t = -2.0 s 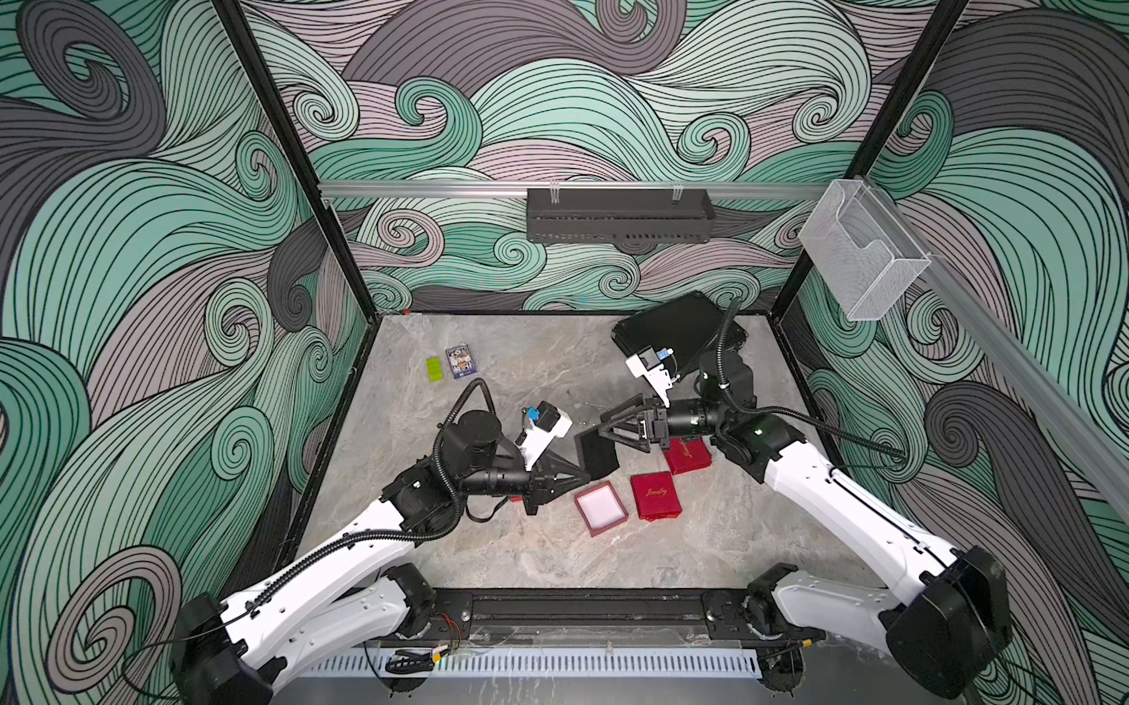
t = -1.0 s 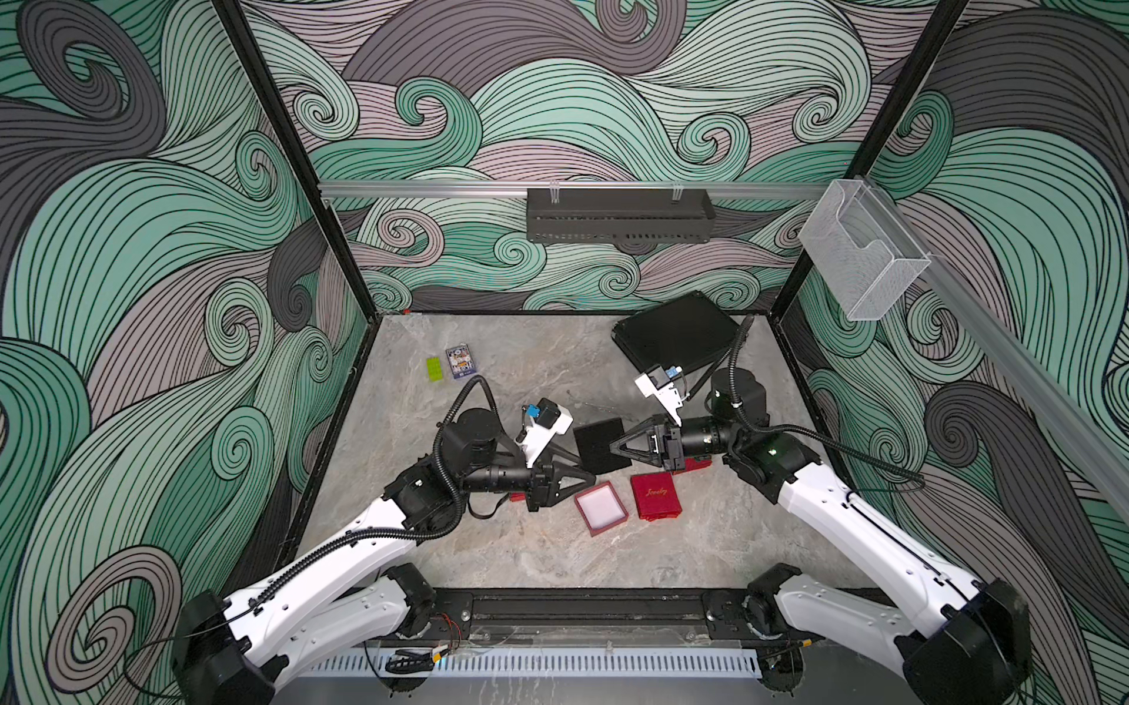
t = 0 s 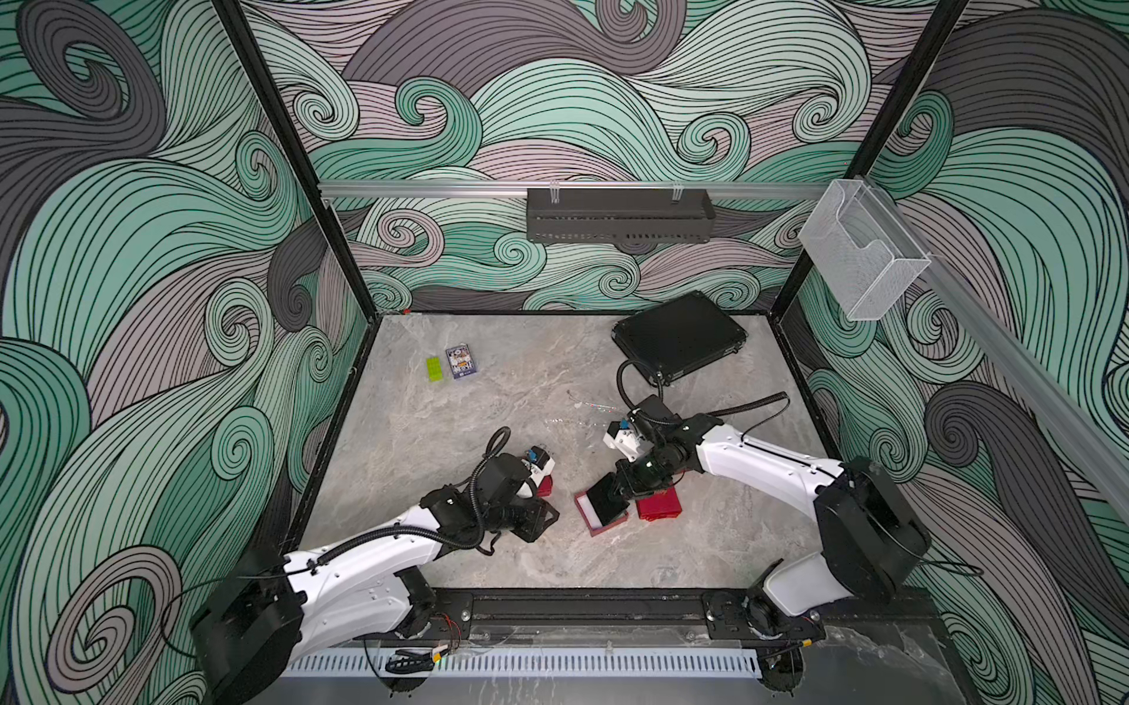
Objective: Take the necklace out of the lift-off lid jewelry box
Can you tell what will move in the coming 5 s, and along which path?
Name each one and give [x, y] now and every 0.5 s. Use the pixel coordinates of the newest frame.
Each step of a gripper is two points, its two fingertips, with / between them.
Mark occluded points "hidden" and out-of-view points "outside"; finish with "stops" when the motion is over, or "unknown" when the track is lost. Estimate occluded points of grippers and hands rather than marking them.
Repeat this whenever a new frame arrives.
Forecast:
robot's left gripper: [545, 510]/[558, 517] [558, 522]/[565, 527] [560, 515]/[566, 519] [554, 506]/[561, 510] [545, 500]/[552, 504] [536, 497]/[543, 501] [535, 497]/[542, 501] [533, 497]/[543, 503] [528, 492]/[552, 509] stops
robot's right gripper: [611, 498]/[612, 498] [603, 507]/[603, 507] [596, 511]/[606, 507] [607, 501]/[623, 494] [609, 498]/[612, 496] [609, 504]/[615, 501] [604, 498]/[610, 494] [600, 478]/[630, 464] [645, 489]/[688, 479] [636, 498]/[677, 488] [635, 500]/[677, 492]

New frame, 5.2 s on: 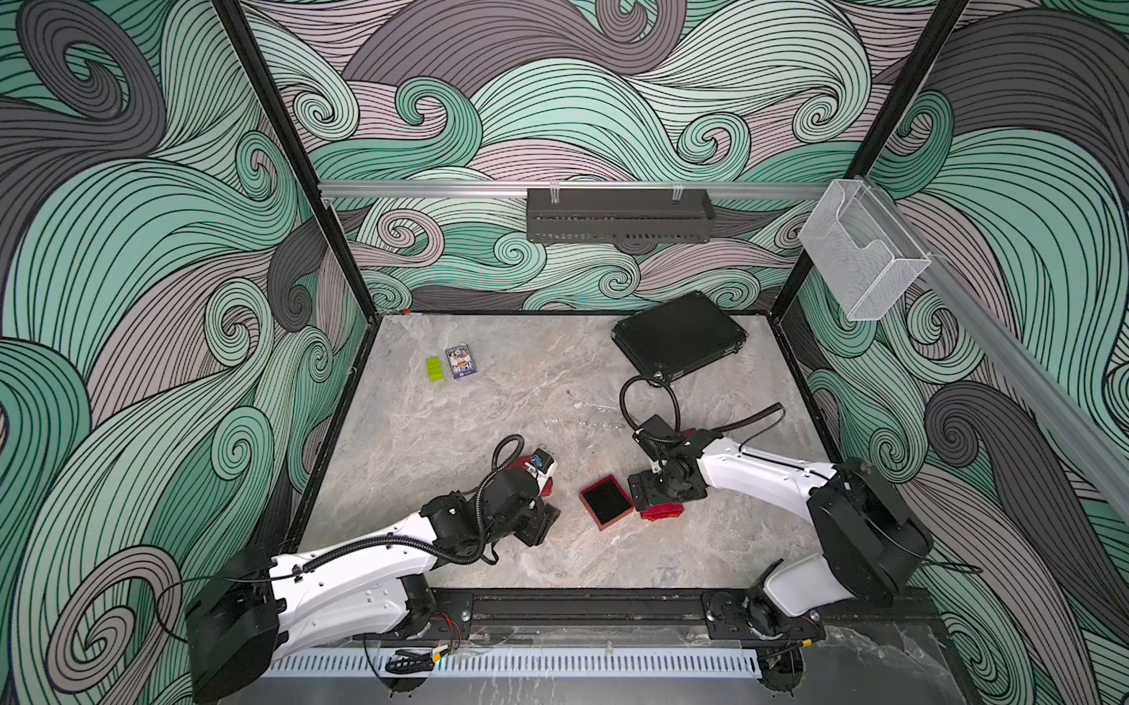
red jewelry box lid: [658, 495] [646, 495] [634, 494] [623, 493] stops
robot's left gripper: [533, 497]/[558, 514] [537, 498]/[561, 516] [550, 502]/[566, 513] [564, 506]/[575, 516] [568, 503]/[579, 512] [570, 503]/[581, 511] [573, 498]/[584, 505] [573, 496]/[584, 503] [574, 496]/[585, 503] [579, 500]/[590, 507] [580, 503]/[591, 510]
robot's right gripper: [637, 501]/[679, 493] [641, 498]/[677, 492] [624, 493]/[657, 485] [605, 502]/[637, 490] [601, 506]/[632, 490] stops

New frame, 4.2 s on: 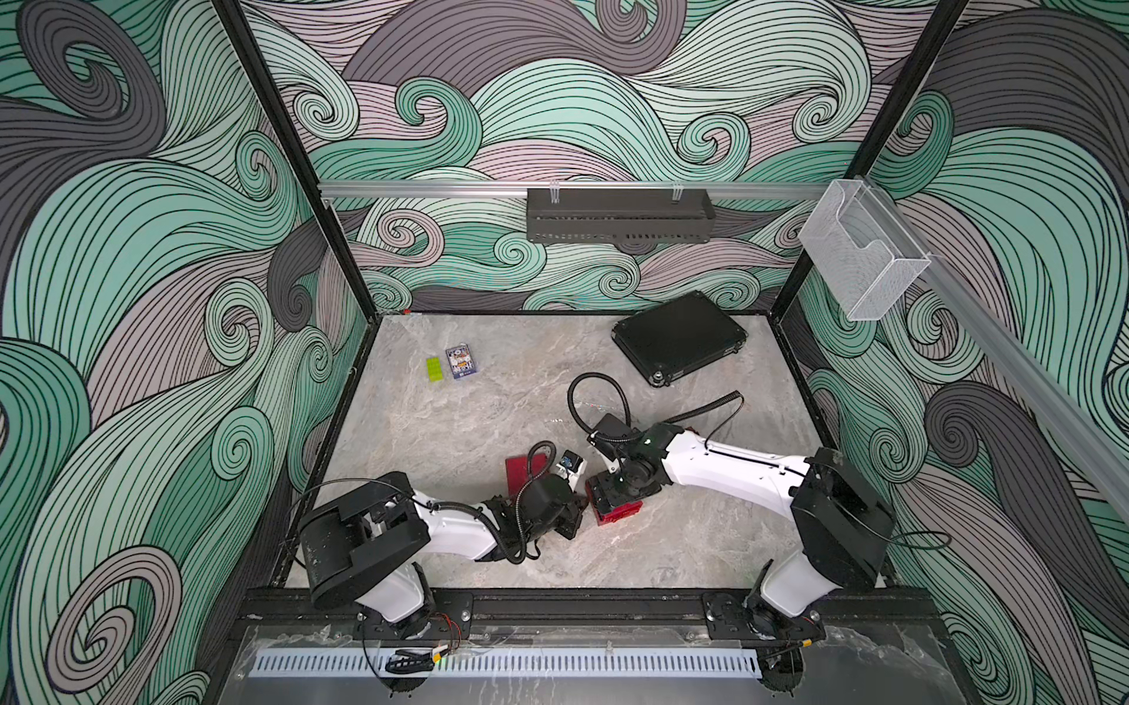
red jewelry box base: [612, 501] [613, 501] [614, 501] [614, 501] [612, 501] [610, 501] [609, 501] [607, 502] [637, 471] [657, 458] hidden
red jewelry box lid: [616, 495] [615, 496] [614, 497] [614, 497] [612, 497] [610, 499] [609, 499] [607, 501] [637, 467] [657, 454] [665, 449]
red jewelry box with lid: [686, 453] hidden hidden hidden hidden hidden [686, 453] [686, 453] hidden [709, 446] hidden
robot's left gripper: [576, 495]/[587, 502] [580, 502]/[591, 510] [579, 503]/[590, 510] [578, 501]/[589, 508] [572, 491]/[584, 497] [543, 477]/[560, 486] [512, 470]/[546, 484] [511, 473]/[545, 486] [510, 472]/[544, 485] [501, 470]/[538, 480] [501, 469]/[533, 471]
robot's right gripper: [597, 504]/[631, 491] [596, 504]/[632, 492] [595, 501]/[634, 489] [602, 500]/[637, 489] [617, 497]/[642, 491] [609, 498]/[644, 489] [596, 507]/[633, 488] [589, 511]/[628, 492] [617, 475]/[656, 468] [644, 456]/[687, 455] [619, 479]/[657, 469]

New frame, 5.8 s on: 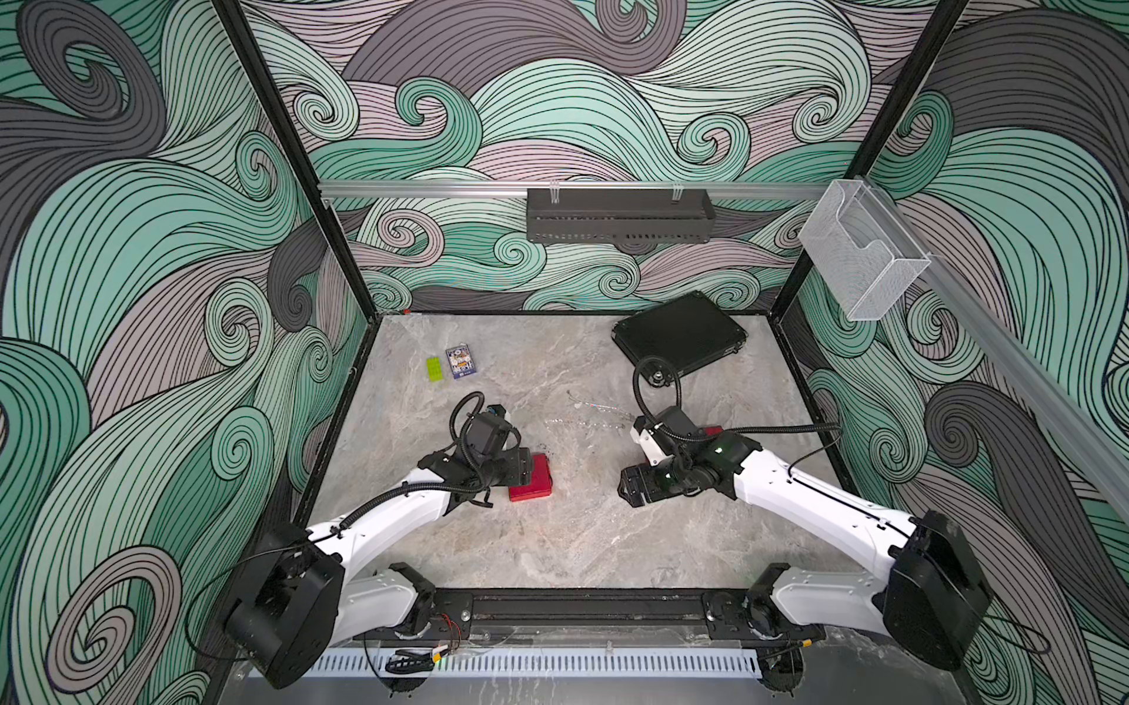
red jewelry box base: [529, 479] [556, 481] [589, 490] [607, 497] [607, 497] [608, 497] [609, 497] [604, 472] [598, 449] [593, 449] [589, 458]
red jewelry box lid: [529, 476] [556, 477] [589, 486] [607, 493] [607, 494] [608, 495] [609, 495] [606, 469] [602, 447] [598, 447] [594, 456]
robot's left gripper: [501, 465]/[532, 464] [519, 477]/[545, 478] [585, 483]/[603, 491] [557, 456]/[586, 466] [500, 473]/[533, 477] [496, 470]/[530, 474] [496, 469]/[530, 473] [520, 474]/[549, 482] [557, 453]/[573, 472] [574, 447]/[581, 477] [585, 451]/[591, 484]
robot's right gripper: [620, 493]/[657, 483] [619, 493]/[656, 483] [626, 500]/[662, 490] [614, 509]/[651, 490] [599, 502]/[628, 472] [596, 512]/[621, 478] [598, 512]/[621, 480] [589, 497]/[613, 473] [596, 455]/[610, 445] [598, 449]/[598, 437] [590, 467]/[588, 452]

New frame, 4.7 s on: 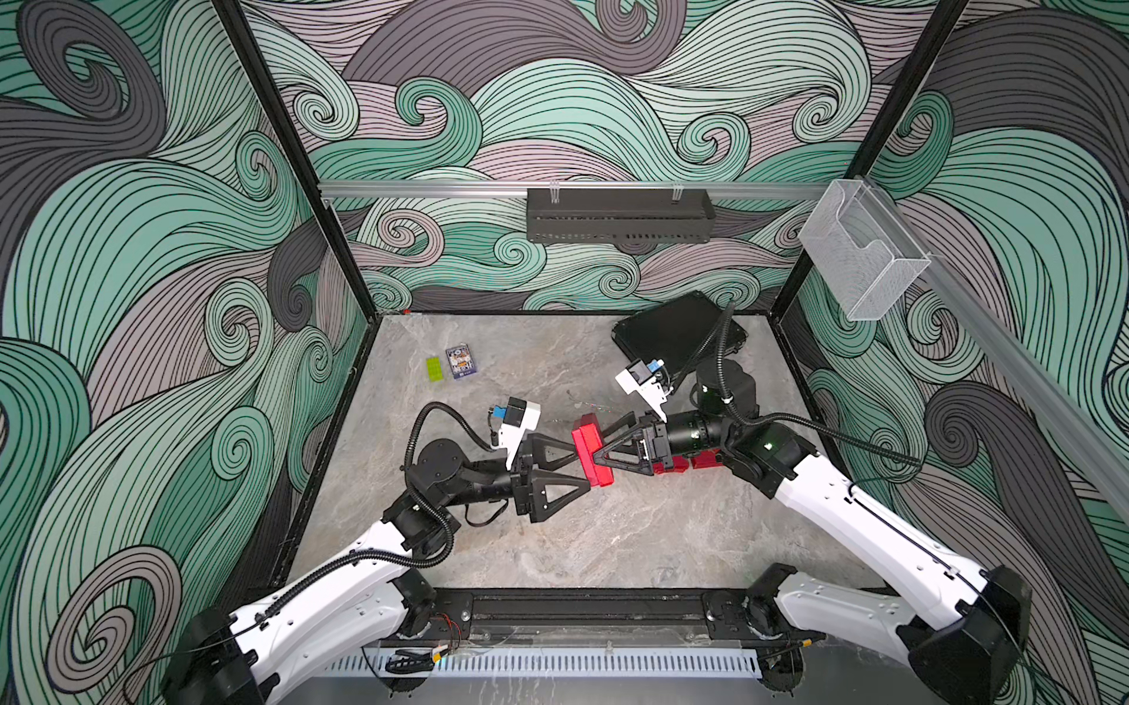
red jewelry box base: [591, 451] [587, 462] [586, 461] [586, 460] [579, 464] [579, 465] [581, 468] [586, 488] stops
red jewelry box lid: [596, 449] [593, 460] [602, 455] [617, 448] [623, 486] [637, 495] stops
robot's left gripper: [583, 453]/[588, 485] [585, 453]/[591, 480] [586, 452]/[591, 478] [581, 451]/[590, 478] [572, 454]/[584, 481] [572, 456]/[585, 483] [578, 461]/[587, 489] [586, 476]/[584, 515] stops
robot's right gripper: [594, 457]/[592, 444] [590, 469]/[587, 453] [594, 468]/[590, 450] [614, 455]/[612, 439] [608, 490]/[639, 483] [617, 499]/[655, 490] [609, 475]/[635, 467] [615, 458]/[618, 450] [606, 475]/[606, 467] [596, 473]/[597, 469] [594, 469]/[595, 468]

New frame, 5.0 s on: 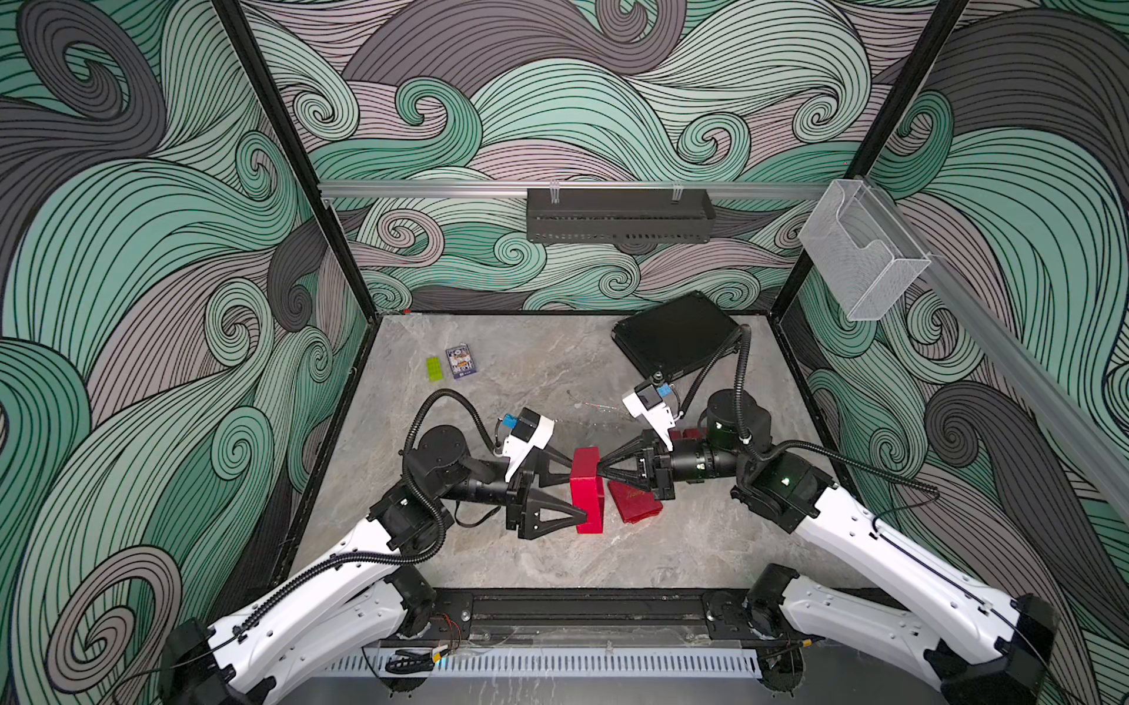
red jewelry box base: [587, 490] [591, 483] [594, 478] [585, 504] stops
black foam insert with necklace: hidden hidden [599, 476] [586, 502] [577, 509] [577, 509] [578, 509] [578, 506] stops
robot's left gripper: [589, 477]/[585, 516] [584, 473]/[587, 512] [543, 458]/[566, 486] [504, 459]/[536, 474] [498, 475]/[532, 484] [500, 478]/[534, 488] [507, 481]/[539, 491] [519, 492]/[548, 501] stops
robot's right gripper: [594, 469]/[595, 468] [599, 466]/[599, 466] [612, 463]/[613, 463] [604, 501]/[605, 501] [588, 504]/[605, 495] [576, 518]/[596, 508] [578, 519]/[592, 512] [581, 513]/[584, 511] [577, 504]/[578, 503] stops

